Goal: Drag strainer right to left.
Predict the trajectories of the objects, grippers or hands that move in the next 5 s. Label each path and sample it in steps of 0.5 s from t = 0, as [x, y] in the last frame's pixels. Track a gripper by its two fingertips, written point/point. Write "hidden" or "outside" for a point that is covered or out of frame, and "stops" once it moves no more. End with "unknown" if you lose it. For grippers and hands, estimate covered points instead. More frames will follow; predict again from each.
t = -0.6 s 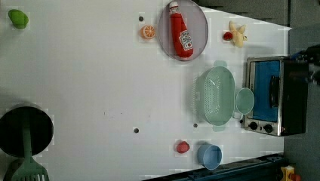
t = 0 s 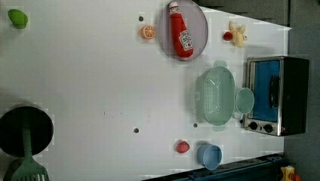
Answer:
green oval strainer: [215, 96] [215, 96] [215, 96] [215, 96] [210, 97] [204, 96] [200, 94] [189, 93] [172, 93] [156, 93] [143, 93]
black robot gripper: outside outside outside [207, 86]/[210, 108] [197, 88]/[199, 111] [189, 89]/[191, 111] [188, 86]/[186, 110] [175, 84]/[173, 109] [154, 84]/[155, 109] [134, 84]/[136, 108] [122, 83]/[123, 110]

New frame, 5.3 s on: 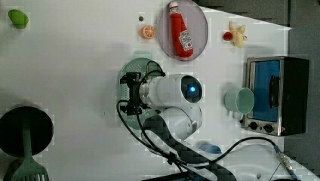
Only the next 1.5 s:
green oval strainer: [141, 94] [130, 89] [127, 92] [127, 92]
black robot gripper: [120, 81]/[120, 108] [109, 78]/[109, 105] [110, 89]/[115, 115] [149, 73]/[159, 100]

